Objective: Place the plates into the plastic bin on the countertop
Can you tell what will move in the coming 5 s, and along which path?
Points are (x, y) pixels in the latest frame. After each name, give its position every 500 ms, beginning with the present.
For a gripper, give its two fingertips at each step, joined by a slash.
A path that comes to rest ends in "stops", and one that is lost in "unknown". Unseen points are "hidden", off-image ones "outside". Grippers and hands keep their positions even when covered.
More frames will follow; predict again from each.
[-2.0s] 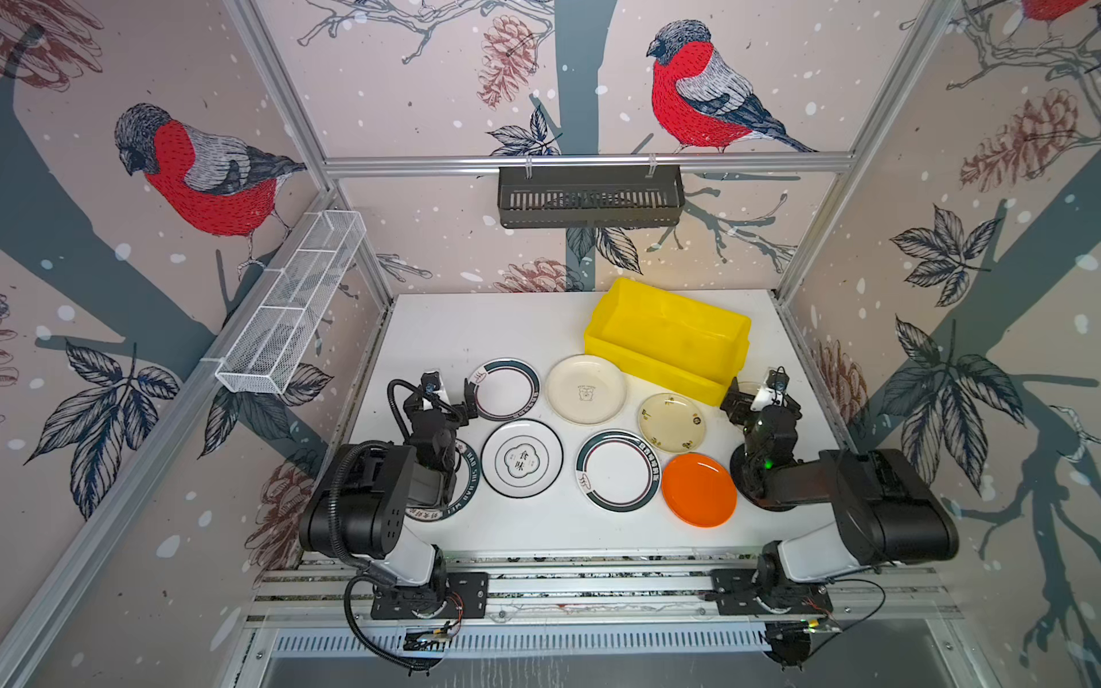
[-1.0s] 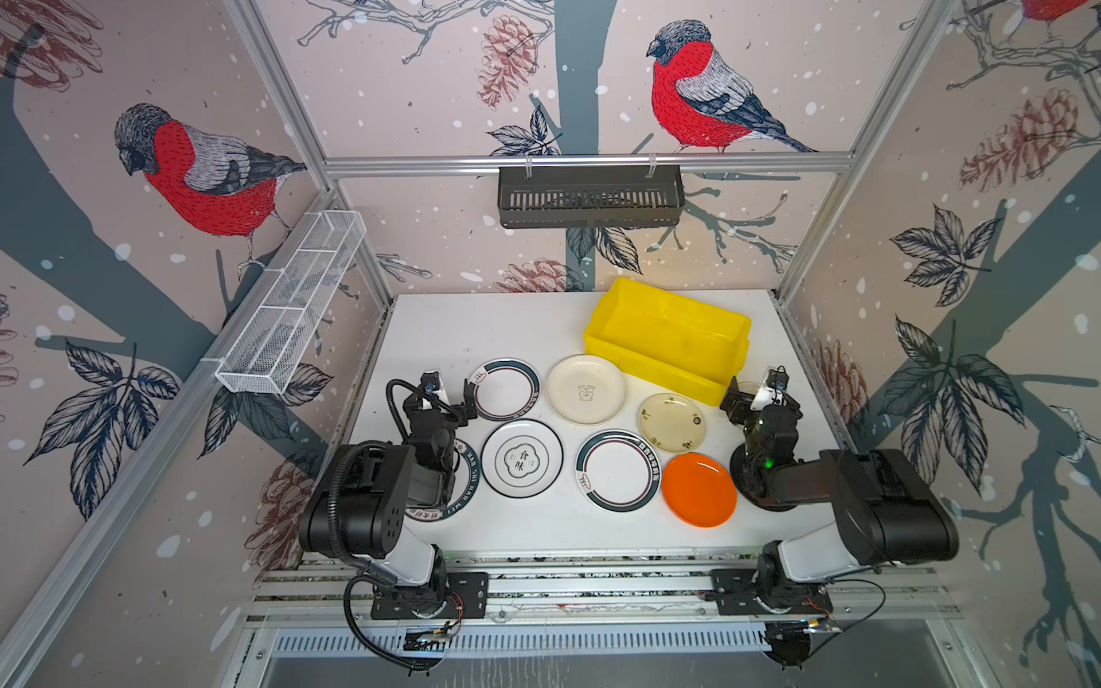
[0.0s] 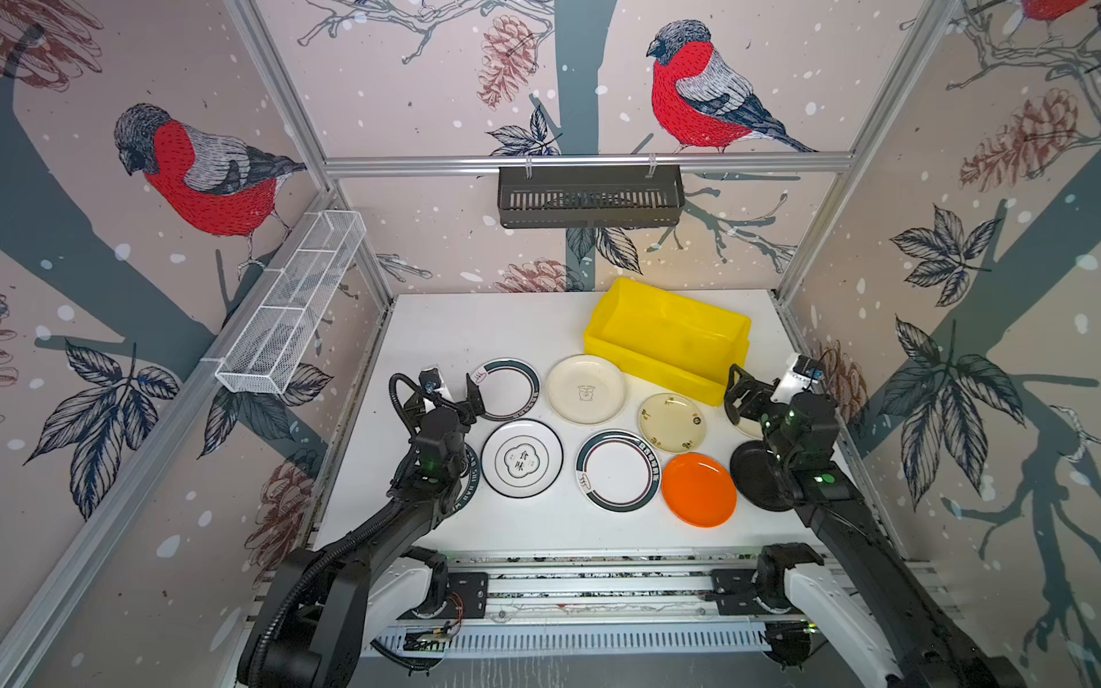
small cream patterned plate: (671, 421) (671, 421) (671, 421) (671, 421) (671, 421) (670, 421) (670, 421) (673, 419) (673, 411) (667, 384) (680, 337)
left gripper: (425, 373)/(468, 373) (462, 368)/(504, 375) (518, 379)/(556, 393) (533, 383)/(571, 401) (539, 386)/(578, 405) (542, 387)/(581, 407) (544, 387)/(583, 408) (544, 387)/(584, 408) (549, 390)/(588, 412) (556, 394)/(594, 415) (557, 397)/(594, 416)
right gripper: (733, 365)/(766, 378) (701, 411)/(715, 428) (694, 432)/(703, 443) (692, 426)/(699, 436) (693, 423)/(697, 432) (694, 425)/(697, 432) (696, 426)/(697, 431) (700, 422)/(702, 428) (701, 415)/(703, 420) (697, 389)/(698, 394) (707, 342)/(709, 347)

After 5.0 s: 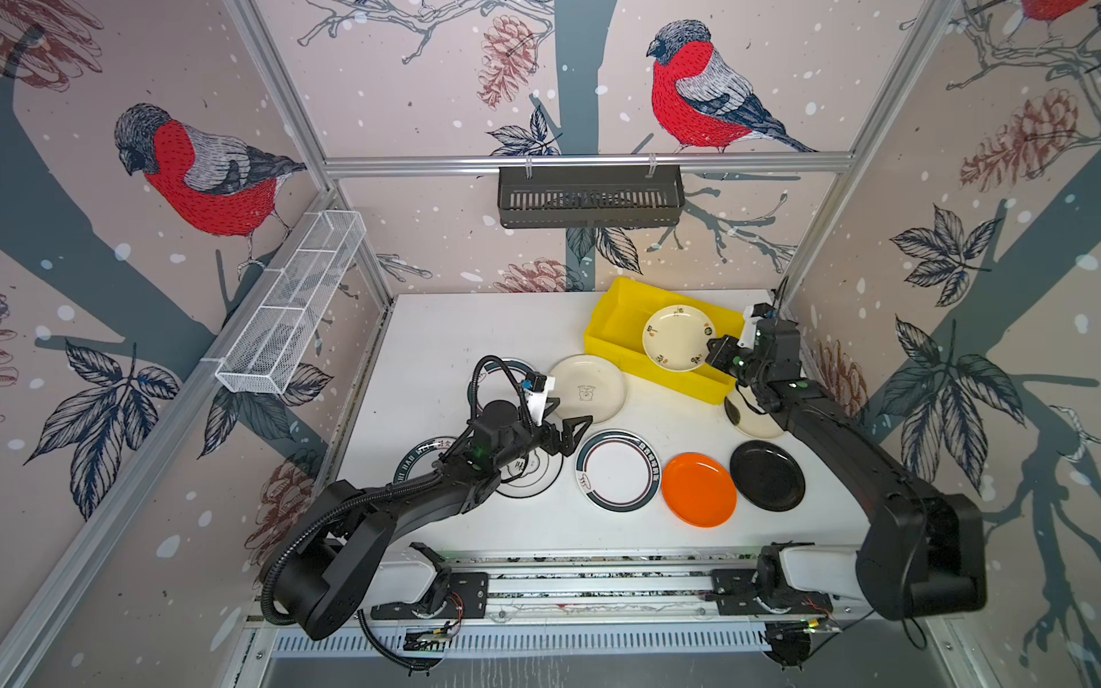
right gripper: (707, 342)/(709, 347) (698, 334)/(698, 340) (683, 338)/(683, 343) (679, 340)/(679, 346) (689, 322)/(685, 339) (752, 335)/(741, 356) (769, 377)/(755, 397) (722, 402)/(714, 420) (660, 405)/(668, 421) (627, 396)/(635, 408) (619, 396)/(624, 404)

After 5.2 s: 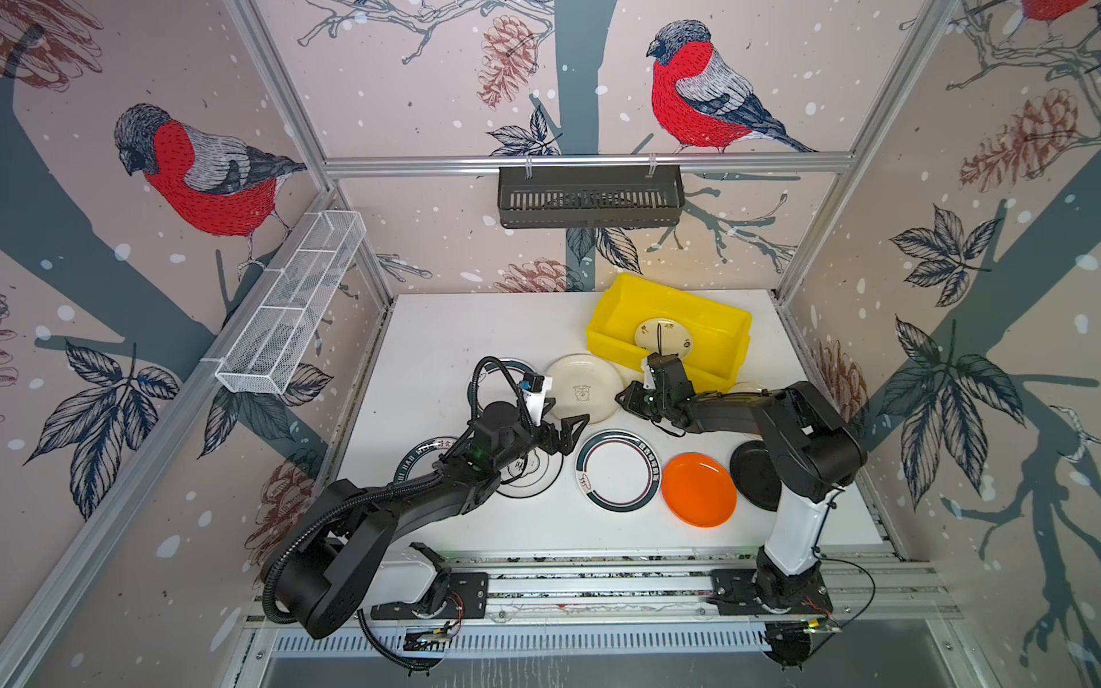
large cream plate: (583, 389) (583, 390) (587, 384) (614, 361) (656, 332) (681, 315) (673, 318) (665, 319) (655, 323) stops
left gripper: (556, 397)/(590, 415) (554, 397)/(588, 415) (554, 396)/(588, 413) (542, 396)/(578, 411) (541, 389)/(578, 404) (540, 381)/(578, 396) (538, 376)/(577, 388) (535, 373)/(574, 386) (532, 375)/(571, 389) (528, 377)/(566, 390) (523, 365)/(563, 372)
right gripper: (616, 396)/(619, 402) (619, 397)/(621, 402) (626, 390)/(626, 396) (654, 373)/(652, 380) (687, 345)/(686, 351) (706, 326)/(704, 331) (698, 328)/(697, 333) (692, 327)/(690, 332) (680, 330)/(678, 335) (676, 325)/(673, 342) (676, 284)/(669, 308)

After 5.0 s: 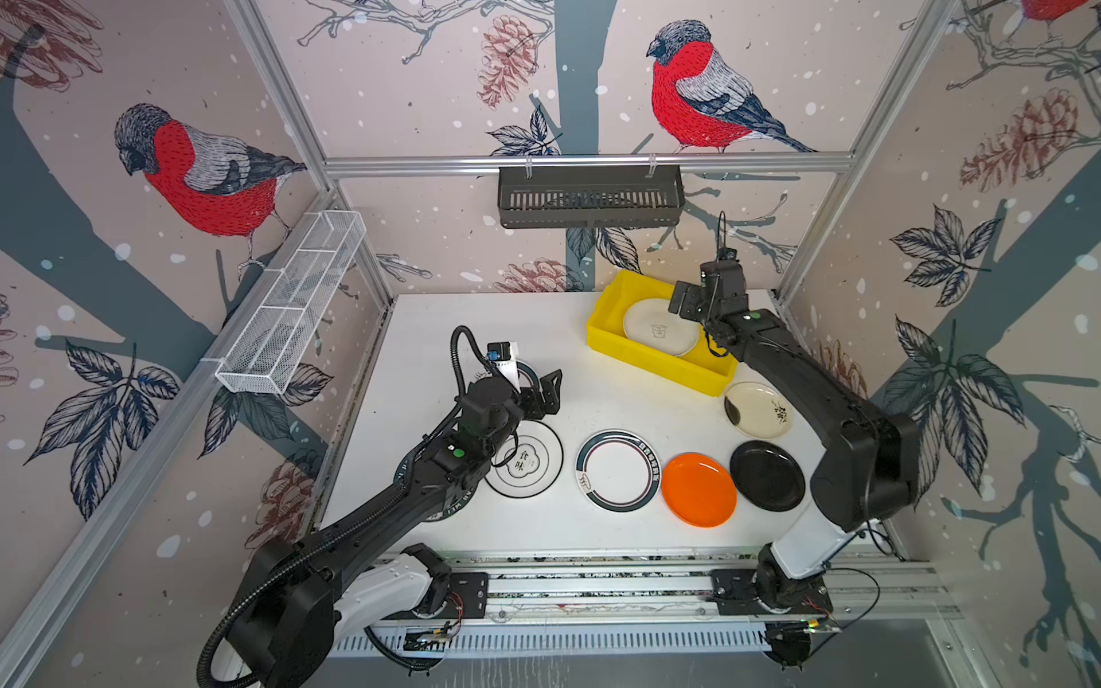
left gripper: (523, 365)/(563, 372) (508, 395)/(544, 400) (503, 428)/(535, 434) (534, 458)/(554, 473) (562, 475)/(570, 493) (579, 478)/(584, 495) (585, 477)/(590, 494) (591, 477)/(596, 492) (594, 478)/(597, 492) (598, 477)/(599, 487) (598, 472)/(598, 479)
right gripper: (676, 284)/(669, 308) (691, 338)/(690, 367) (678, 369)/(689, 403) (659, 405)/(678, 438) (652, 422)/(673, 455) stops

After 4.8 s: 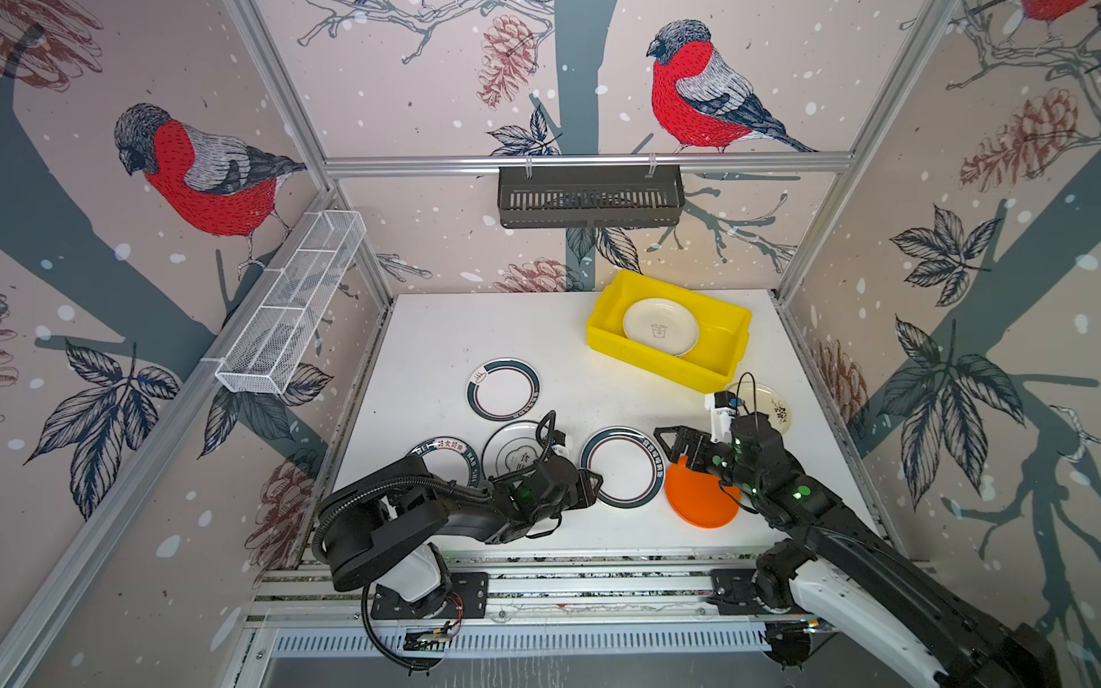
white plate with dark green rim: (623, 468) (625, 463) (628, 456) (628, 438) (624, 409) (621, 380) (618, 364) (619, 354) (650, 323) (663, 314) (662, 320)
left gripper: (600, 475)/(600, 482) (596, 467)/(596, 474) (597, 454)/(597, 461) (597, 428)/(597, 435) (591, 402)/(591, 409) (585, 375)/(585, 382) (581, 360)/(581, 367) (575, 352)/(580, 359) (552, 347)/(576, 345) (530, 358)/(559, 354) (512, 367)/(542, 362)
right gripper: (655, 428)/(673, 459) (656, 427)/(673, 458) (659, 421)/(674, 452) (659, 408)/(671, 437) (655, 392)/(666, 417) (652, 377)/(661, 396) (648, 367)/(654, 379) (651, 355)/(653, 362) (679, 326)/(681, 332) (690, 317)/(691, 322) (686, 318)/(686, 324)

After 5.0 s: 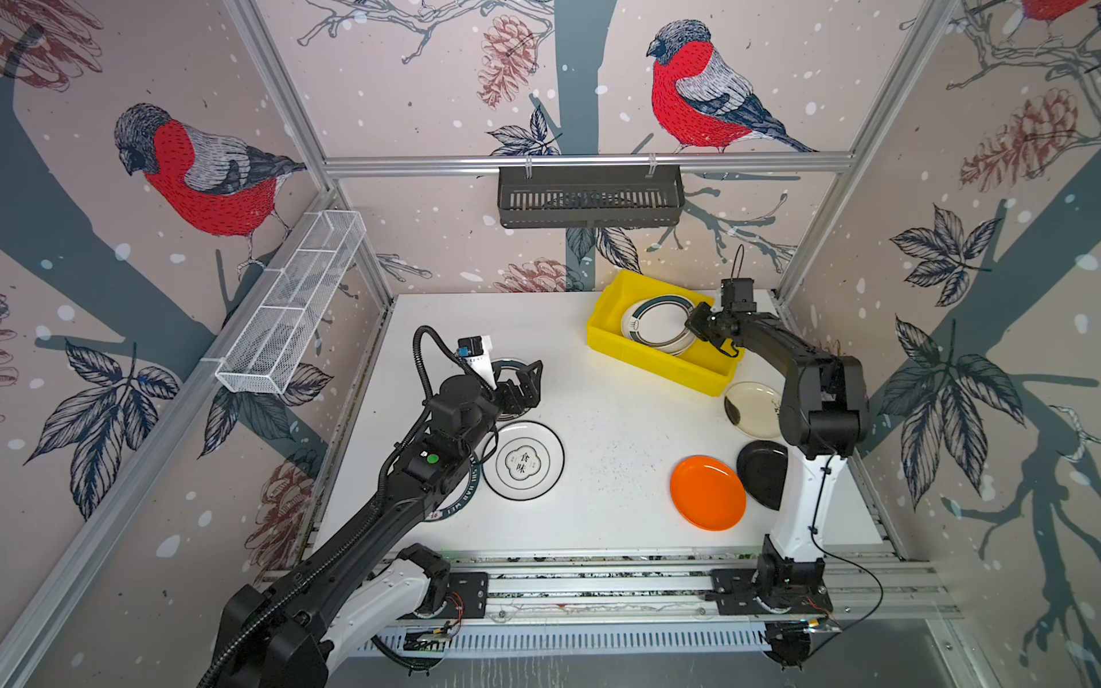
left gripper: (513, 366)/(542, 361) (509, 372)/(540, 366) (519, 380)/(550, 373) (542, 390)/(571, 389) (576, 408)/(597, 413) (580, 404)/(599, 409) (587, 413)/(606, 425) (592, 415)/(611, 427) (595, 415)/(614, 425) (600, 411)/(619, 423) (604, 409)/(623, 421)
right gripper: (686, 318)/(686, 323) (680, 315)/(676, 329) (701, 279)/(689, 303) (712, 351)/(705, 373) (683, 420)/(680, 440) (678, 449)/(676, 468) (695, 442)/(688, 464) (707, 456)/(698, 478) (707, 482)/(702, 495) (712, 490)/(709, 497) (716, 492)/(712, 499)

